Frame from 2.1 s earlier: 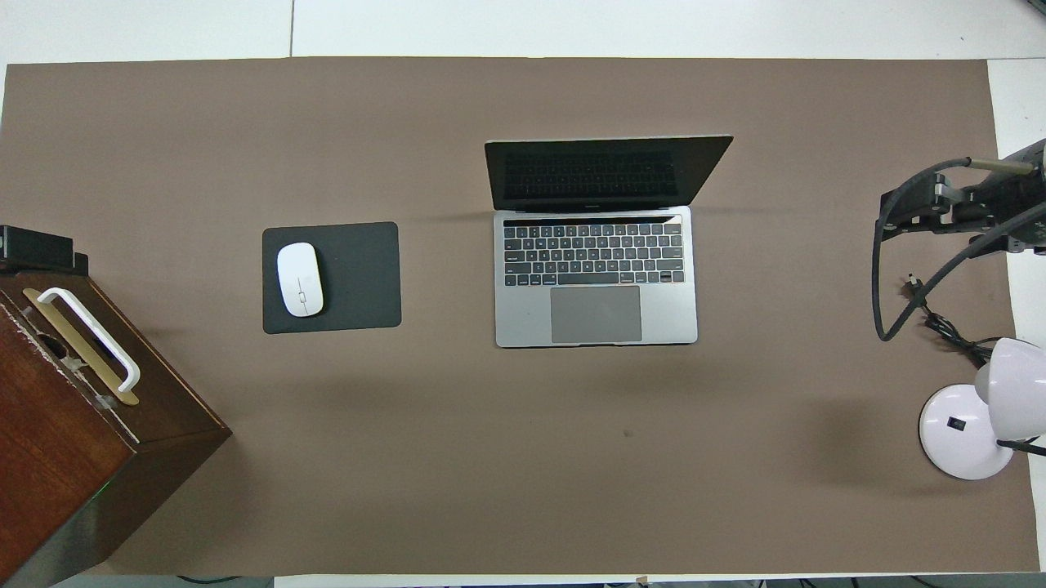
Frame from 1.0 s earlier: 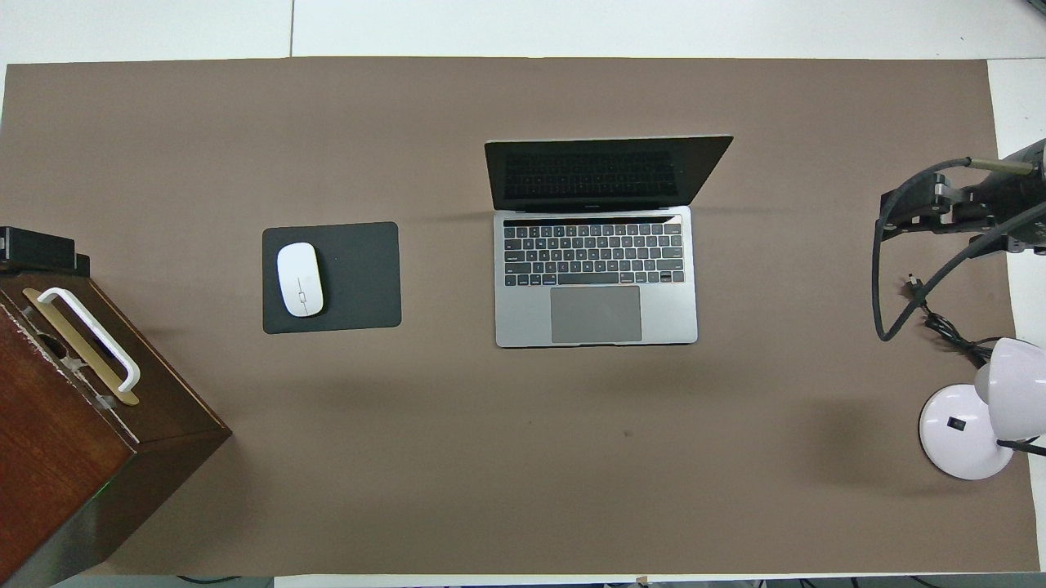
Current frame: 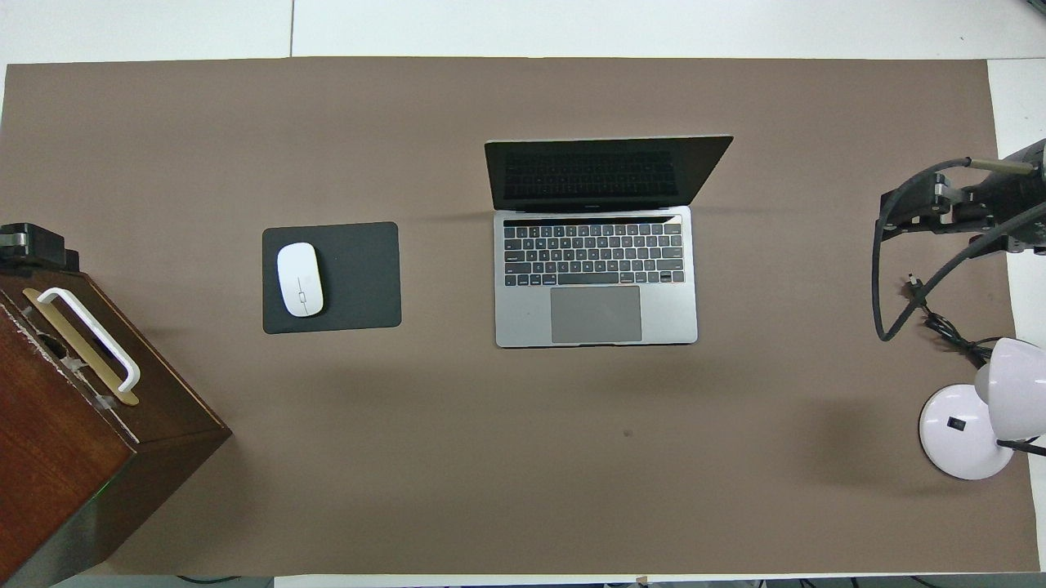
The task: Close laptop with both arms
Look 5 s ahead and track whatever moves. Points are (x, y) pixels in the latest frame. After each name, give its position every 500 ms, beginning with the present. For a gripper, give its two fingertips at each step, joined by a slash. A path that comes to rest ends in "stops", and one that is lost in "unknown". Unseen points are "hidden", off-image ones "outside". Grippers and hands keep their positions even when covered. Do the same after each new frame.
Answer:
robot's left gripper: (69, 260)/(20, 266) (46, 253)/(45, 253) (62, 210)/(61, 210) (186, 211)/(186, 211) (314, 261)/(313, 260) (401, 299)/(401, 299) (465, 310)/(465, 310) (481, 305)/(480, 305) (501, 302)/(501, 302) (512, 313)/(511, 312) (512, 319)/(511, 319)
robot's right gripper: (970, 247)/(882, 230) (970, 247)/(882, 230) (970, 247)/(882, 230) (963, 245)/(875, 234) (947, 226)/(860, 228) (904, 204)/(823, 208) (850, 162)/(774, 170) (779, 109)/(716, 122) (711, 91)/(705, 92) (673, 73)/(672, 74) (637, 90)/(636, 90)

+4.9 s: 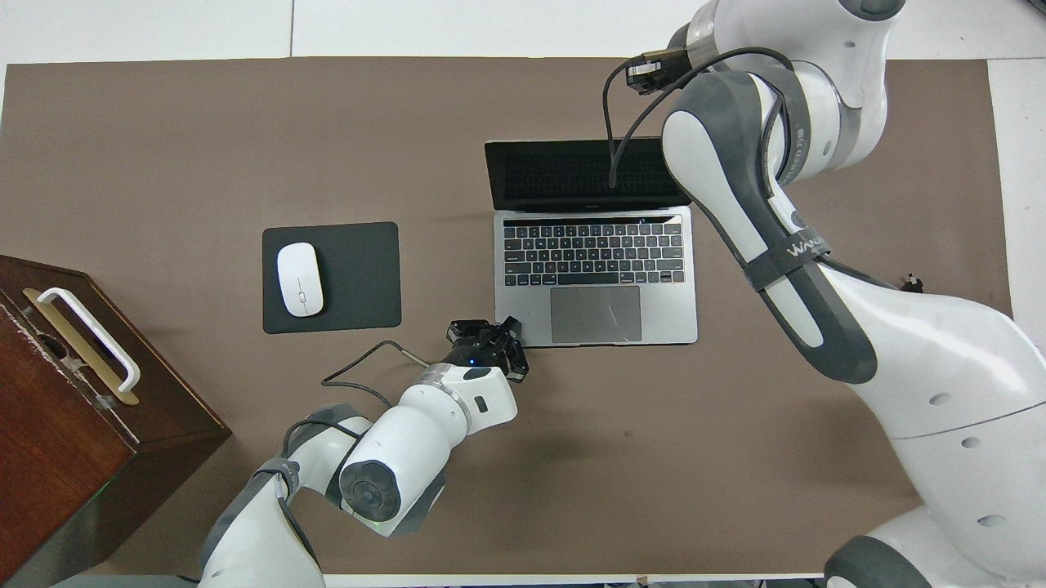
silver laptop: (600, 240) (600, 240) (600, 241) (600, 251) (598, 270) stops
robot's right gripper: (644, 85)/(643, 85) (626, 99)/(626, 99) (625, 133)/(624, 133) (623, 170)/(623, 170) (625, 193)/(624, 193) (627, 210)/(627, 210) (627, 228)/(627, 228) (626, 238)/(625, 238) (623, 245)/(623, 245) stops

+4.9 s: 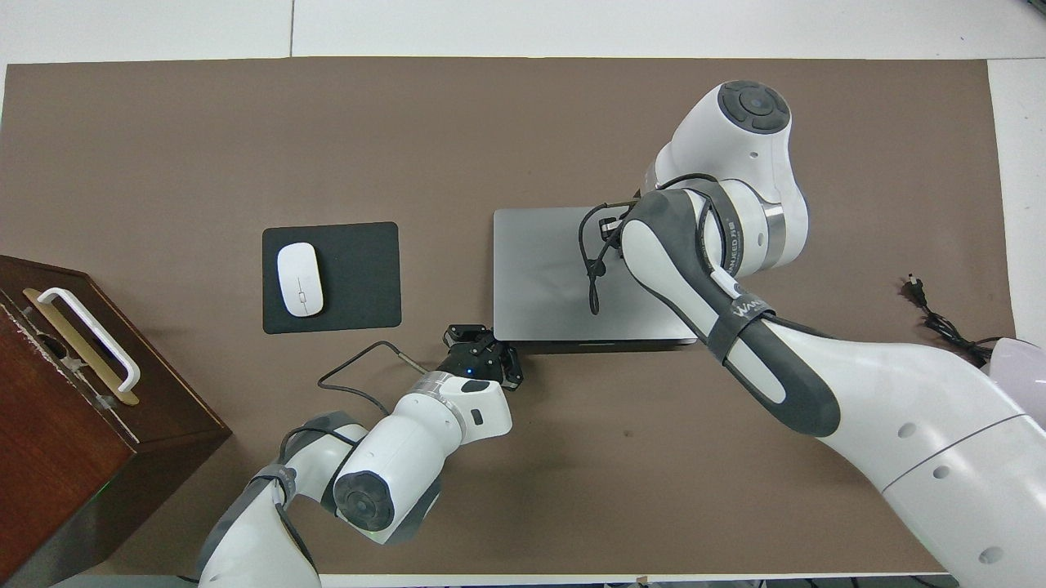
robot's left gripper: (508, 324)/(508, 324) (508, 324)/(508, 324) (508, 324)/(508, 323) (494, 331)/(494, 330) (465, 346)/(465, 346) (403, 365)/(402, 364) (318, 353)/(306, 349) (243, 337)/(169, 324) (139, 299)/(56, 301) (76, 280)/outside (84, 278)/outside
robot's right gripper: (622, 248)/(622, 248) (631, 247)/(630, 247) (684, 246)/(684, 246) (774, 249)/(738, 252) (860, 262)/(777, 266) (890, 281)/(807, 279) (909, 285)/(826, 280) (914, 305)/(828, 307) (915, 280)/(832, 286) (921, 275)/(838, 283) (953, 252)/(871, 258)

